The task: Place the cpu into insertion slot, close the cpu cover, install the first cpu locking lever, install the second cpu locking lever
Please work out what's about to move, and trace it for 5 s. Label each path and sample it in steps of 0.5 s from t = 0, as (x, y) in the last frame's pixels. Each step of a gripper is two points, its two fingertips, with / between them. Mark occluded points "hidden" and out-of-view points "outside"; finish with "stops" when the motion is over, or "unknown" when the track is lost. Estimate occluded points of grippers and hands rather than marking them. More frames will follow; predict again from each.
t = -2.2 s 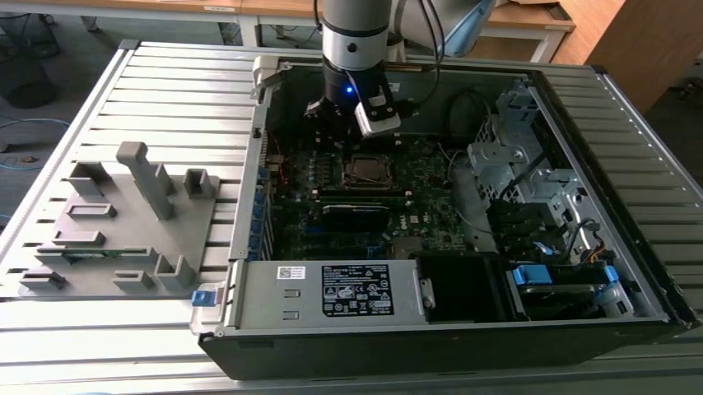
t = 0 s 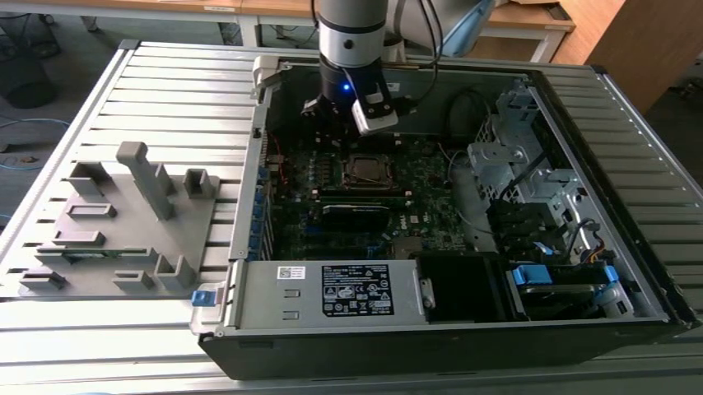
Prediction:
gripper: (350, 157)/(350, 157) (348, 157)/(348, 157) (348, 155)/(348, 155) (348, 155)/(347, 154) (343, 155)/(343, 155) (340, 155)/(340, 155) (340, 150)/(339, 150) (336, 150)/(336, 150) (334, 150)/(333, 150) (332, 146)/(332, 146) (331, 143)/(331, 143)

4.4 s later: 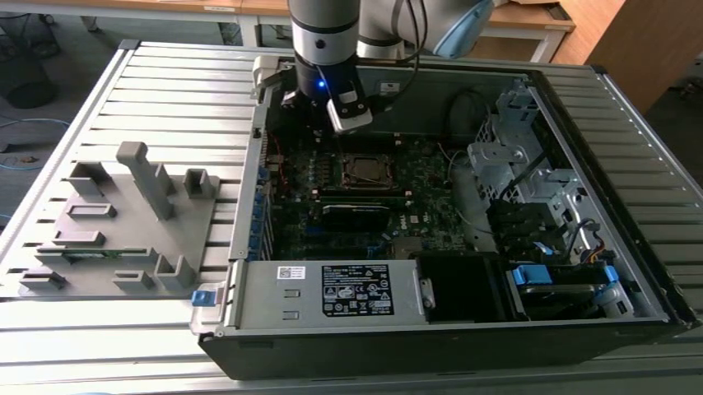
metal CPU locking lever: (337, 140) (337, 140) (338, 140) (338, 139) (342, 138) (346, 138) (352, 140) (358, 143) stops
gripper: (333, 147)/(332, 147) (332, 144)/(331, 144) (331, 141)/(331, 141) (331, 137)/(331, 137) (333, 137)/(332, 137) (337, 137)/(337, 137) (343, 137)/(343, 137) (348, 137)/(348, 137) stops

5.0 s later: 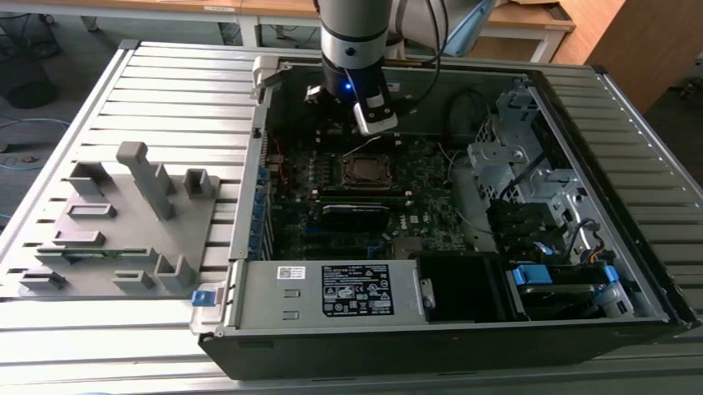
gripper: (351, 137)/(350, 137) (351, 137)/(350, 137) (351, 138)/(351, 138) (351, 140)/(351, 140) (353, 140)/(352, 140) (357, 141)/(357, 141) (361, 141)/(361, 141) stops

